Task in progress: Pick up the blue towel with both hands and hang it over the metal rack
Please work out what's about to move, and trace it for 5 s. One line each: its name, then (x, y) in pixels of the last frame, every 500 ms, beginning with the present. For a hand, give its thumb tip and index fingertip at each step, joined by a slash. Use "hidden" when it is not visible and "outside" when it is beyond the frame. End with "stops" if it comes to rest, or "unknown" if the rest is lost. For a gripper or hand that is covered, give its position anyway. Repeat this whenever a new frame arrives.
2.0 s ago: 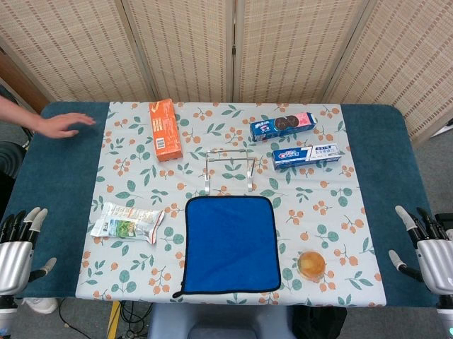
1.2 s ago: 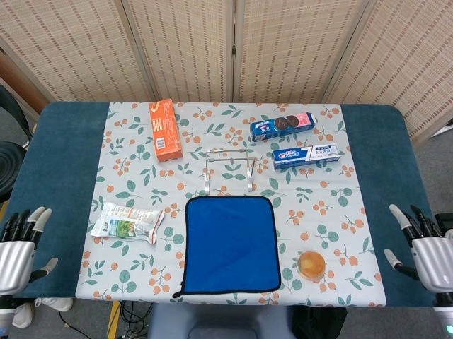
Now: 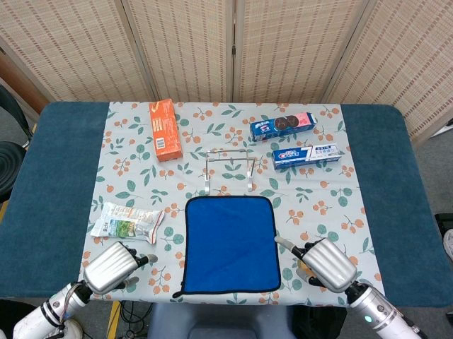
left robot hand: (137, 279)/(156, 258) (168, 290)/(188, 274) (180, 289)/(196, 275) (186, 286)/(199, 275) (194, 282)/(201, 277) (195, 280)/(201, 275) (193, 280)/(200, 275) (192, 280)/(199, 275) (192, 280)/(199, 274) (191, 277)/(198, 272) (191, 270)/(196, 265)
right robot hand: (297, 270)/(276, 239) (289, 279)/(265, 250) (290, 280)/(267, 251) (292, 280)/(269, 251) (293, 282)/(270, 255) (293, 280)/(272, 252) (277, 284)/(261, 266) (268, 279)/(258, 271) (264, 275)/(257, 271) (260, 272)/(255, 268) (258, 268)/(254, 262)

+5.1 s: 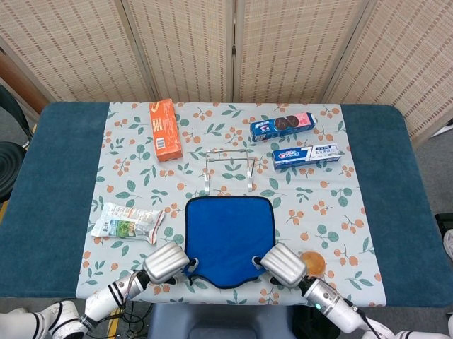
blue and gray towel: (229, 239) (229, 225) (235, 210) (236, 192) (234, 176) (228, 165) (225, 162) (225, 160) (227, 165) (230, 174) (230, 174)
left robot hand: (190, 269)/(196, 264) (190, 237)/(197, 232) (202, 208)/(206, 198) (212, 184)/(213, 176) (200, 158)/(199, 149) (188, 141)/(188, 132) (185, 136)/(185, 127) (185, 133)/(184, 125) (187, 138)/(184, 119) (186, 147)/(182, 108) (168, 159)/(168, 113)
right robot hand: (258, 267)/(254, 261) (260, 238)/(256, 232) (270, 208)/(265, 198) (275, 181)/(273, 172) (273, 159)/(271, 149) (268, 146)/(266, 137) (265, 142)/(263, 132) (263, 138)/(261, 128) (263, 139)/(259, 115) (269, 143)/(262, 97) (286, 157)/(281, 118)

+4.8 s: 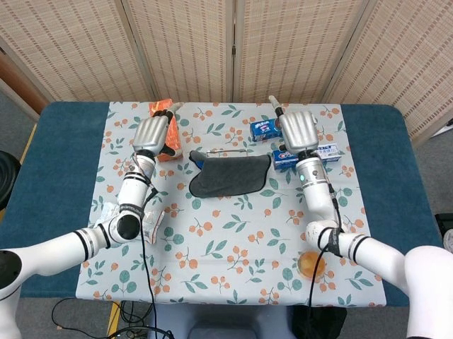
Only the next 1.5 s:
left robot hand: (180, 152)/(181, 104) (149, 169)/(147, 126) (96, 203)/(93, 159) (70, 229)/(63, 185)
right robot hand: (273, 143)/(270, 97) (304, 177)/(297, 150) (335, 213)/(328, 187) (361, 240)/(359, 213)

